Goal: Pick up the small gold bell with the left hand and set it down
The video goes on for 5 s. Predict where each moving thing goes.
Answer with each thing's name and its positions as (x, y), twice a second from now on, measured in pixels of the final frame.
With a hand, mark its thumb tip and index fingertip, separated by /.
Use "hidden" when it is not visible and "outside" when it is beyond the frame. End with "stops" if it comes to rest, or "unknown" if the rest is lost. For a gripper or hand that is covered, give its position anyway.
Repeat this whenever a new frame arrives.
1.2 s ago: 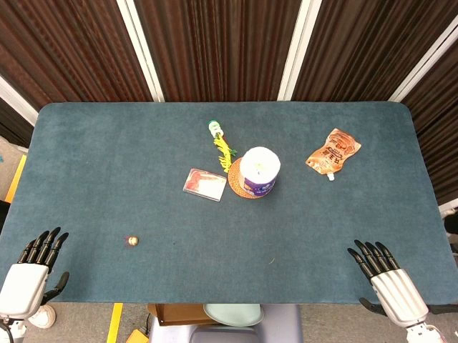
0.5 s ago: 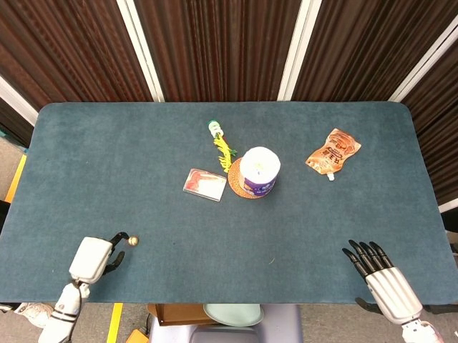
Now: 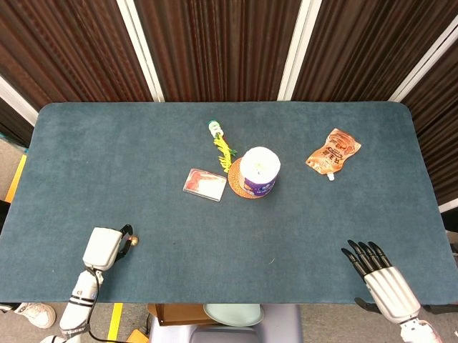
small gold bell: (133, 241) (133, 241) (133, 241) (133, 241) (133, 241) (133, 240) (132, 235) (136, 232) (142, 236) stops
left robot hand: (130, 240)/(131, 234) (132, 241)/(132, 236) (132, 240)/(132, 237) (132, 240)/(132, 237) (131, 239)/(132, 236) (130, 238)/(131, 235) (131, 233)/(131, 230) (135, 231)/(136, 228) (141, 234)/(142, 231) (138, 233)/(139, 230) (138, 238)/(144, 214)

